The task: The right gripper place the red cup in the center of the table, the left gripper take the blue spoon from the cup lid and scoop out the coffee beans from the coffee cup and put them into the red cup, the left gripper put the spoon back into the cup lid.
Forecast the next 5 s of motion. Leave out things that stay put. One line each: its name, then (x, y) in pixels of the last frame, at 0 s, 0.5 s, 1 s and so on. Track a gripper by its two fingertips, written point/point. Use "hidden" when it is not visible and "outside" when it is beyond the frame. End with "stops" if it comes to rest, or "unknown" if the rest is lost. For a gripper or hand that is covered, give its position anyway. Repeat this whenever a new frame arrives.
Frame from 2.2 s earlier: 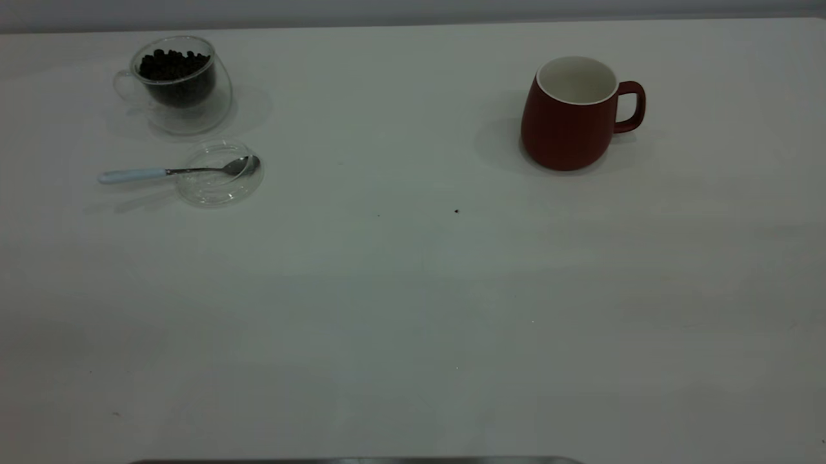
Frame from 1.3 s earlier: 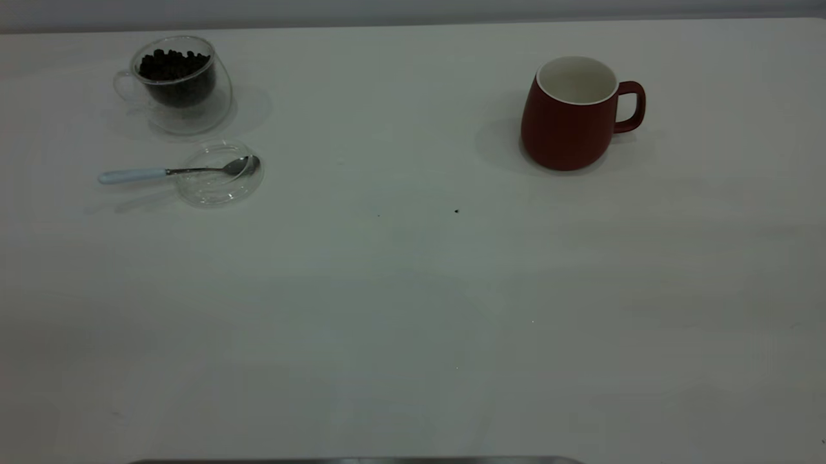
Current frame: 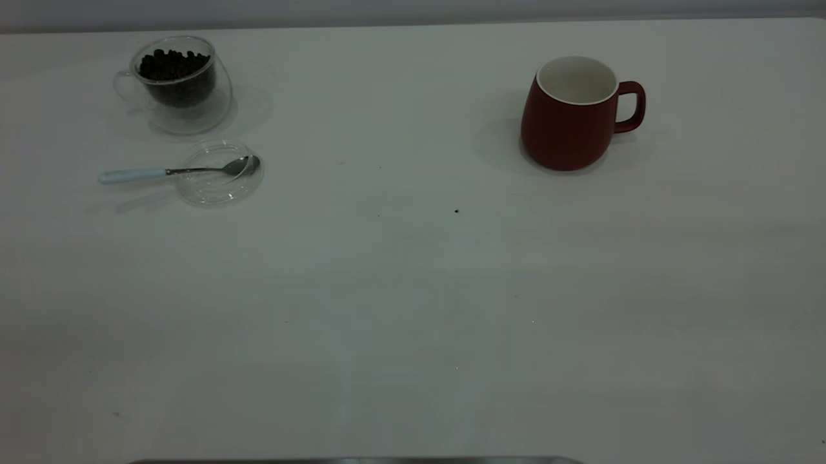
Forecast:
red cup: (574, 113) (574, 113) (574, 113) (574, 113) (574, 113) (571, 114) (542, 117) (475, 124) (463, 125) (458, 130) (453, 137)
robot's right gripper: outside outside outside (731, 63)/(783, 80) (662, 54)/(702, 71) (610, 71)/(640, 97) (597, 86)/(627, 113) (502, 118)/(536, 141) (476, 134)/(512, 153) (525, 132)/(559, 149) (523, 113)/(557, 134)

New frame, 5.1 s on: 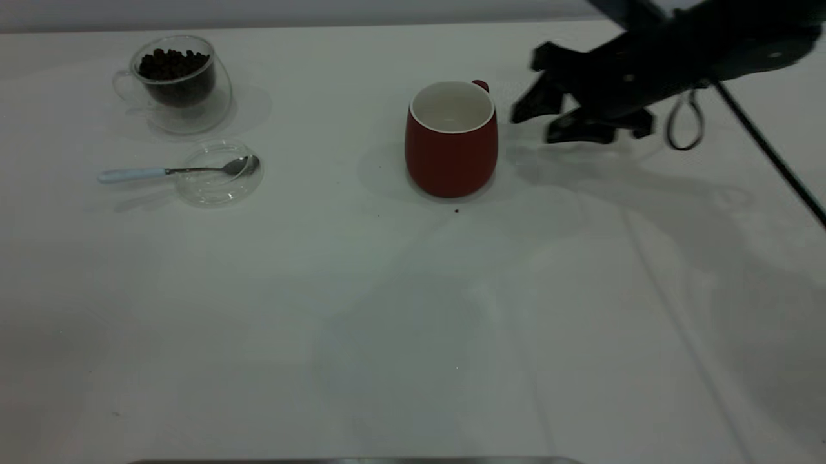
red cup: (452, 138) (415, 145) stops
robot's right gripper: (504, 117)/(536, 137) (453, 134)/(487, 152) (565, 49)/(598, 63) outside outside outside outside outside outside outside outside

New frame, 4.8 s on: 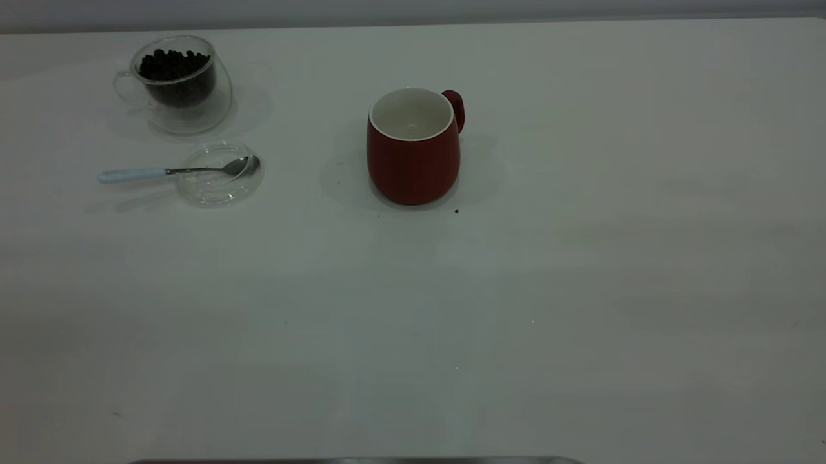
robot's left gripper: outside outside outside outside outside (28, 187)/(47, 164) (63, 187)/(83, 157) (104, 201)/(123, 173) (125, 192)/(145, 166) (127, 190)/(143, 167) (129, 187)/(141, 171)

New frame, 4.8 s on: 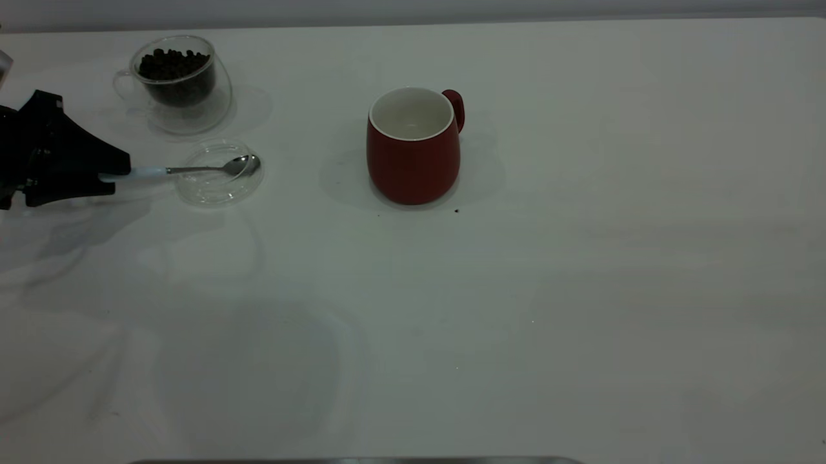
blue-handled spoon: (181, 169) (181, 162) (184, 153) (172, 126) (128, 52) (98, 28) (92, 53) (90, 57) (90, 62) (103, 68) (109, 70)
clear glass lid: (218, 174) (219, 167) (227, 162) (235, 160) stops
robot's left gripper: (128, 188)/(142, 169) (134, 181)/(139, 173) (140, 169)/(144, 162) (124, 148)/(127, 140) (74, 22)/(78, 12) (29, 21)/(35, 13) (65, 58)/(70, 50) (32, 44)/(36, 36) (38, 70)/(40, 62) (65, 89)/(65, 80) (64, 87)/(65, 78)

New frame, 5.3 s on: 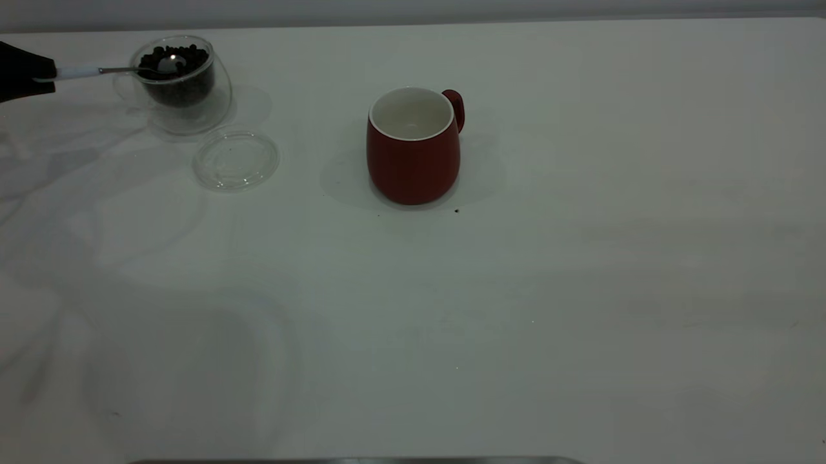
blue-handled spoon: (108, 70) (111, 75) (119, 76) (121, 75) (117, 69) (113, 63) (122, 59) (148, 60) (175, 60) (213, 63) (263, 67)
robot's left gripper: (64, 87)/(65, 78) (66, 93)/(66, 83) (71, 94)/(71, 84) (77, 93)/(77, 84) (66, 78)/(66, 68) (62, 78)/(62, 68) (63, 81)/(62, 71) (60, 76)/(59, 66) (99, 73)/(99, 64) (168, 75)/(169, 65) (210, 78)/(211, 68)

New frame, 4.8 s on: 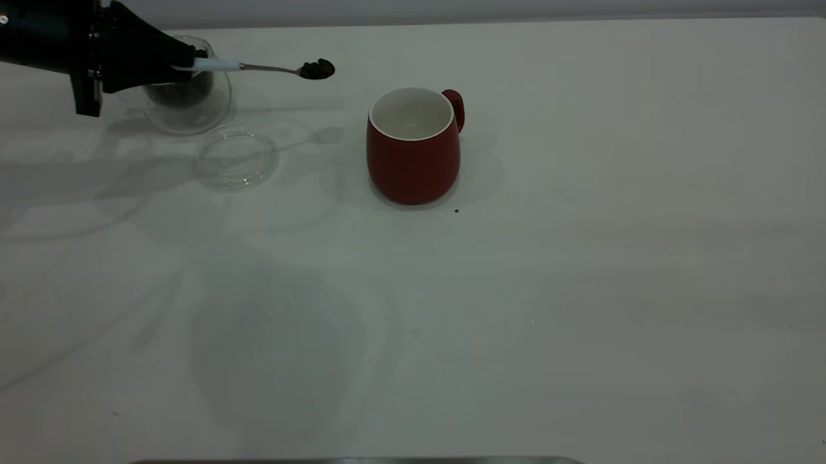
blue-handled spoon: (253, 67) (285, 66) (317, 73) (345, 80) (348, 79) (347, 79) (347, 79) (334, 47) (138, 32) (121, 94) (162, 113)
robot's left gripper: (202, 78)/(203, 68) (235, 75)/(237, 66) (266, 80)/(268, 70) (293, 87)/(296, 77) (294, 85)/(296, 79) (294, 85)/(296, 81) (294, 85)/(295, 83) (290, 72)/(291, 70) outside (49, 100)/(50, 91) (106, 124)/(106, 115)

